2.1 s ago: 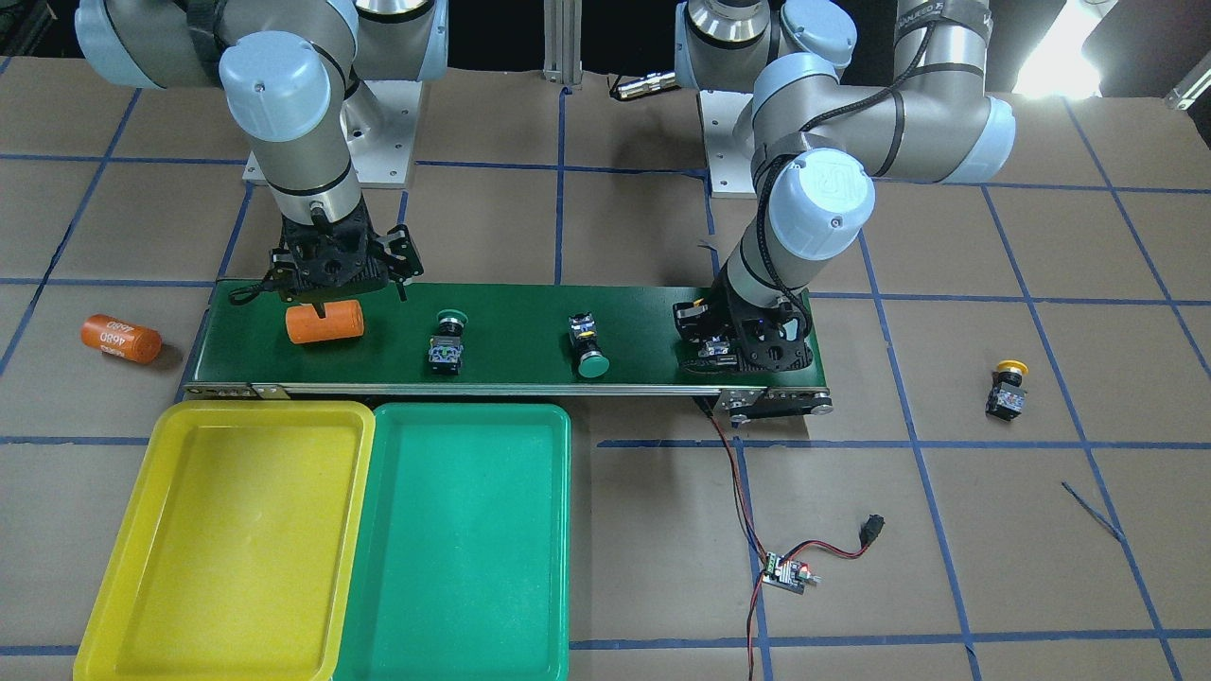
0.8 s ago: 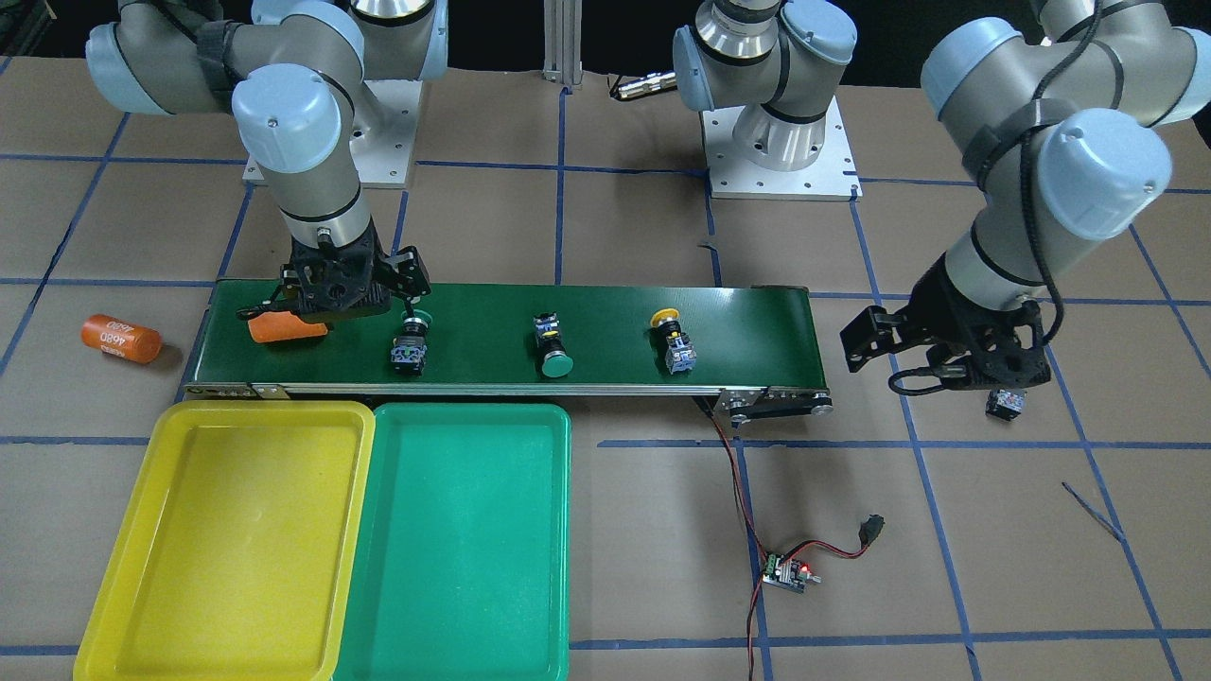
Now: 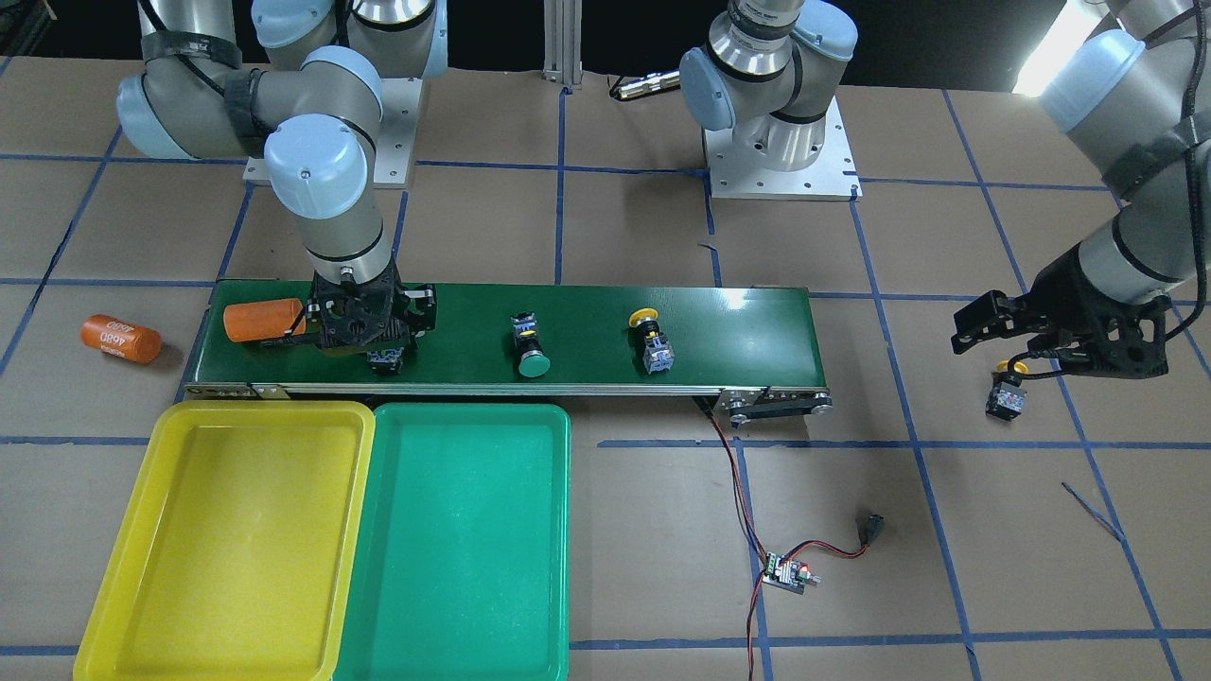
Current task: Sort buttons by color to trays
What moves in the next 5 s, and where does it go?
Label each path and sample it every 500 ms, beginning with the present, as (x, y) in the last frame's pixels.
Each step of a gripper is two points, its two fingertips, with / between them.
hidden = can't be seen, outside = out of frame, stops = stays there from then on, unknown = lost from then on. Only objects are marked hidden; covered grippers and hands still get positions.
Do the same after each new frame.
plain orange cylinder: (263, 320) (251, 320) (236, 320) (219, 319) (203, 319) (186, 318) (159, 364) (138, 398) stops
green push button: (386, 346) (378, 365) hidden hidden hidden (412, 513) stops
green push button: (528, 346) (516, 346) (503, 346) (489, 346) (476, 345) (462, 344) (449, 344) (436, 344) (423, 344) (410, 345) (397, 346)
yellow push button: (649, 340) (638, 340) (626, 340) (613, 340) (600, 340) (587, 340) (574, 340) (561, 340) (548, 340) (535, 340) (522, 339)
robot's left gripper: (1025, 351)/(956, 346) (1028, 348)/(957, 342) (1018, 347)/(949, 341) (1020, 359)/(950, 351) (1040, 380)/(973, 370) (1046, 410)/(982, 395) (1026, 410)/(978, 397) (1015, 394)/(988, 388) (931, 368)/(901, 364) (823, 331)/(794, 330) (790, 326)/(761, 327)
robot's right gripper: (419, 339)/(356, 347) (398, 356)/(368, 360) (403, 420)/(370, 425) (409, 491)/(373, 498) (412, 439)/(331, 454) (373, 345)/(293, 356) (379, 323)/(306, 332) (385, 319)/(312, 329) (405, 314)/(332, 324) (425, 311)/(356, 321) (425, 324)/(367, 333)

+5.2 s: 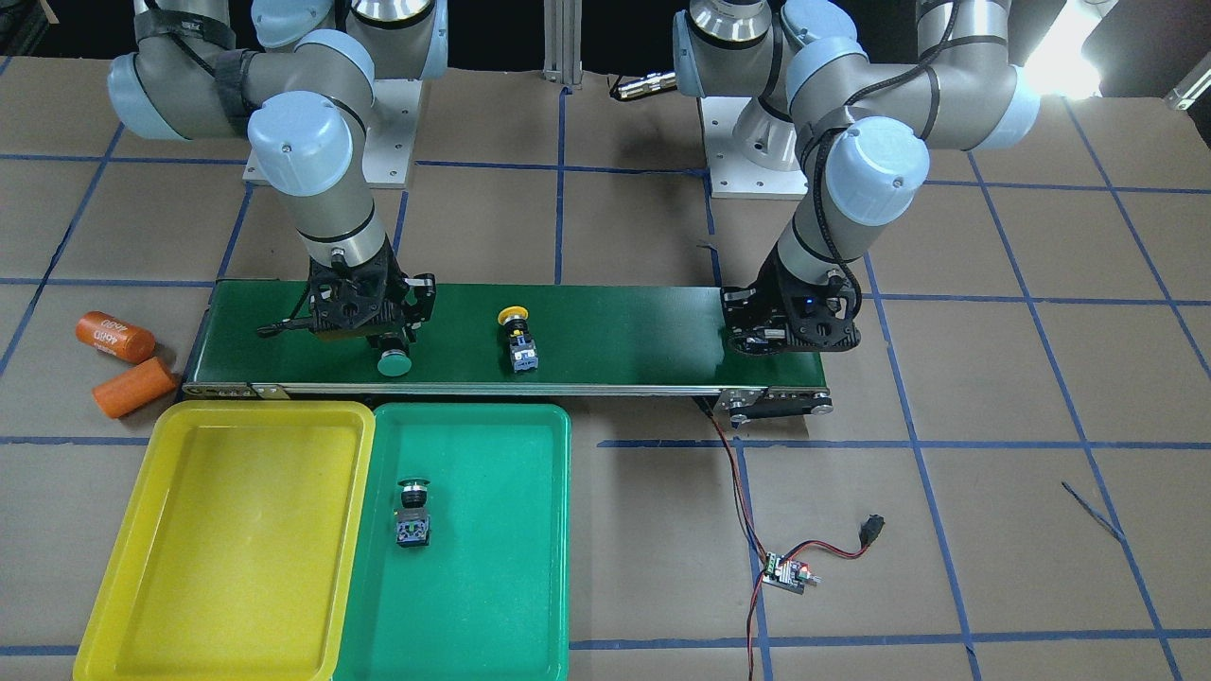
green push button: (392, 346) (406, 414) (427, 465) (459, 480) (491, 496) stops
yellow push button: (517, 339) (504, 339) (492, 339) (478, 339) (464, 339) (454, 339) (441, 339) (427, 339) (413, 339) (401, 339) (387, 345)
yellow push button: hidden hidden hidden hidden (715, 339) (707, 339) (695, 339) (681, 339) (668, 339) (656, 339) (643, 339)
robot's left gripper: (769, 335)/(740, 335) (754, 347)/(726, 346) (799, 348)/(733, 347) (839, 304)/(758, 303) (884, 225)/(793, 225) (901, 229)/(807, 229) (908, 223)/(812, 223) (914, 219)/(818, 220) (916, 221)/(821, 223) (922, 219)/(826, 221) (923, 209)/(829, 211)
robot's right gripper: (414, 333)/(373, 339) (405, 361)/(379, 365) (434, 462)/(404, 469) (449, 456)/(381, 473) (399, 390)/(317, 410) (365, 314)/(288, 326) (383, 305)/(310, 317) (416, 303)/(345, 316) (420, 313)/(350, 326) (423, 323)/(354, 336) (413, 341)/(364, 351)

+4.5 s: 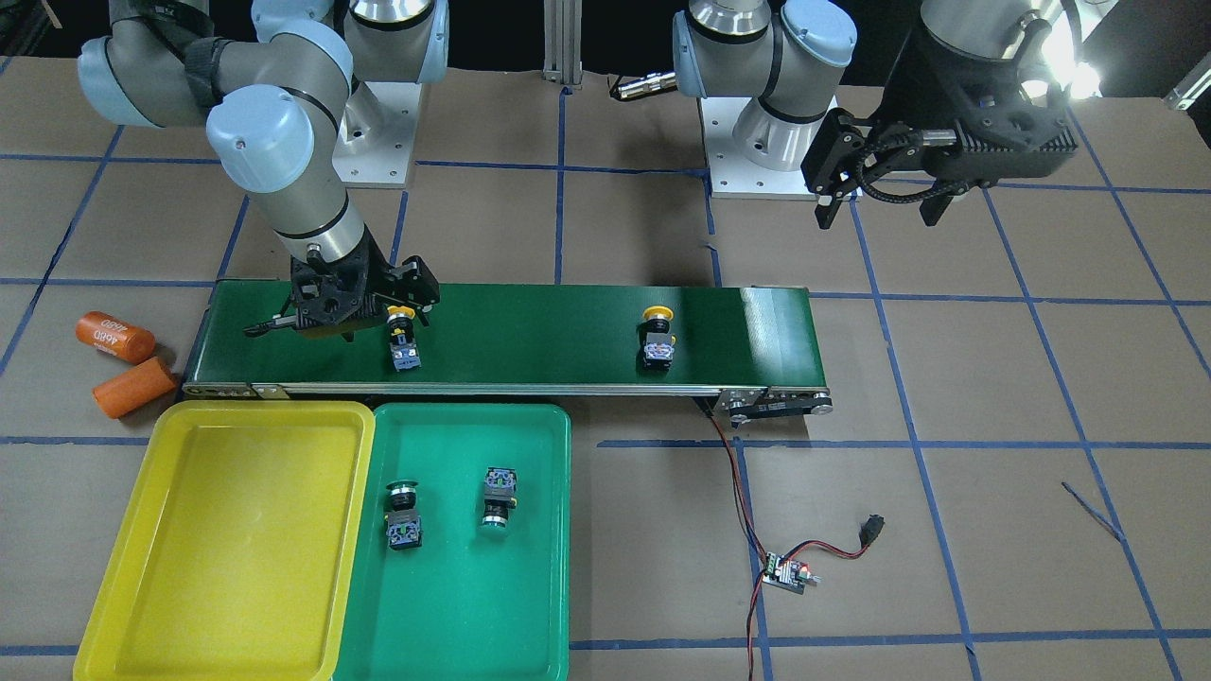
yellow push button: (401, 339) (388, 345) (373, 355) (324, 431) (275, 508) (266, 522) stops
yellow push button: (657, 339) (643, 339) (630, 339) (618, 338) (606, 337) (593, 337) (579, 337) (566, 337) (554, 337) (541, 337) (529, 337)
robot's left gripper: (922, 219)/(826, 221) (923, 209)/(829, 211) (931, 202)/(838, 206) (942, 199)/(848, 205) (955, 183)/(859, 190) (953, 179)/(858, 186) (950, 182)/(856, 190) (948, 191)/(855, 199) stops
robot's right gripper: (423, 322)/(354, 336) (414, 341)/(364, 351) (392, 358)/(366, 363) (344, 449)/(315, 454) (283, 520)/(253, 526) (315, 483)/(239, 499) (369, 360)/(294, 377) (383, 326)/(312, 342) stops

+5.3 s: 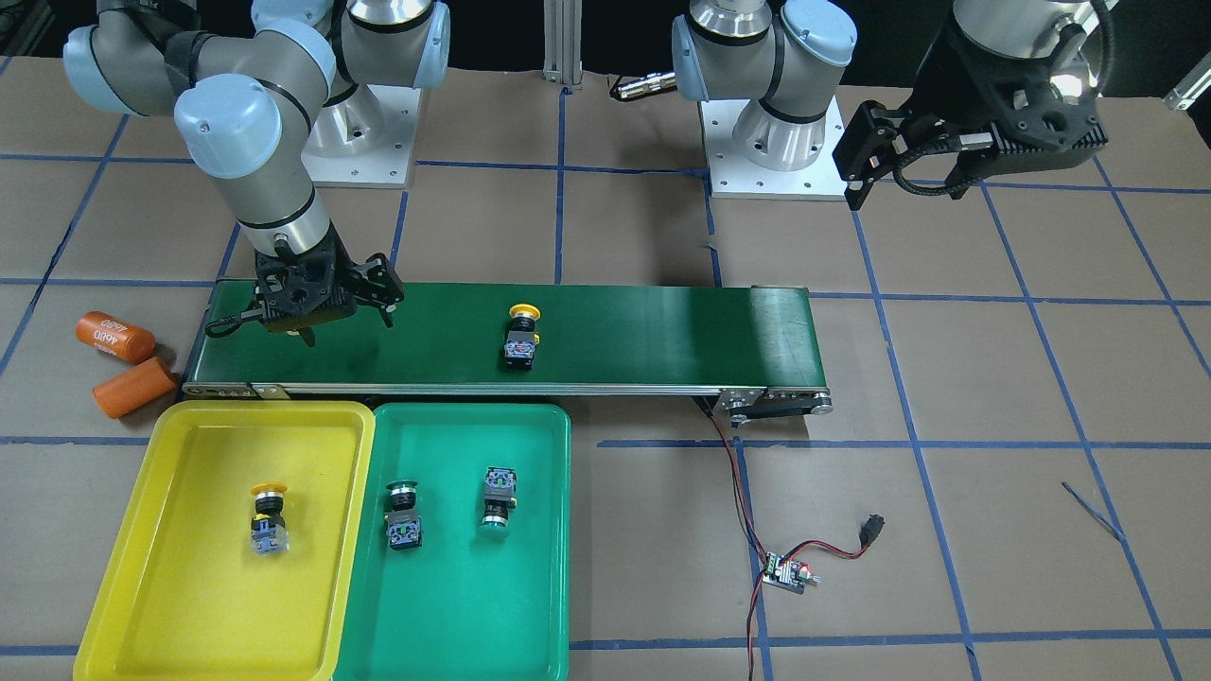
yellow push button: (520, 337) (507, 337) (493, 337) (480, 336) (466, 336) (453, 335) (439, 335) (424, 336) (406, 342) (387, 349) (365, 372)
robot's left gripper: (945, 194)/(854, 203) (940, 186)/(850, 199) (930, 190)/(842, 203) (928, 228)/(840, 238) (917, 226)/(829, 234) (902, 246)/(815, 247) (909, 272)/(819, 268) (913, 281)/(823, 278) (898, 284)/(810, 284) (879, 282)/(792, 279) (888, 278)/(799, 276)
robot's right gripper: (386, 322)/(315, 339) (386, 323)/(315, 340) (388, 325)/(317, 342) (390, 328)/(320, 345) (391, 327)/(320, 344) (391, 327)/(321, 345) (392, 327)/(321, 344) (412, 329)/(341, 347) (431, 330)/(363, 346) (418, 338)/(376, 347) (388, 371)/(353, 378)

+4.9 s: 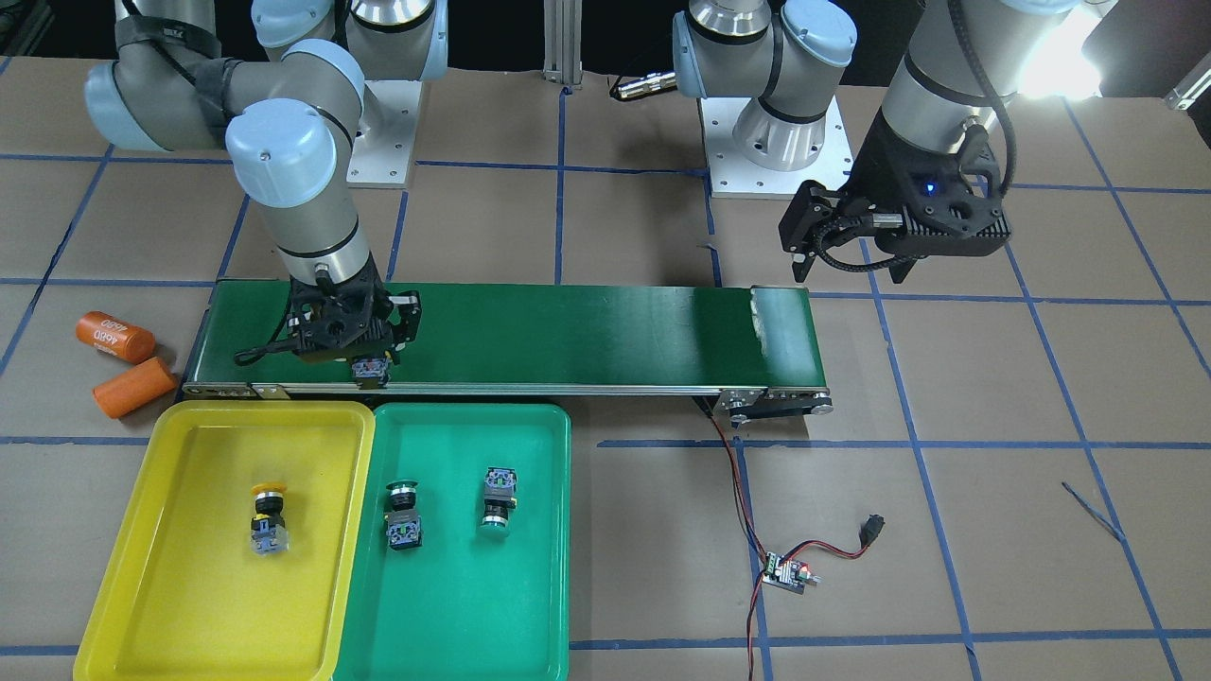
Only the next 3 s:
yellow push button: (371, 356) (336, 450) (303, 541) stops
robot's left gripper: (888, 278)/(800, 276) (889, 280)/(800, 277) (885, 277)/(796, 273) (892, 266)/(802, 263) (884, 258)/(796, 254) stops
robot's right gripper: (394, 360)/(359, 366) (346, 473)/(307, 479) (340, 517)/(277, 527) (352, 442)/(260, 456) (360, 245)/(260, 250) (366, 197)/(269, 197) (362, 184)/(265, 179)

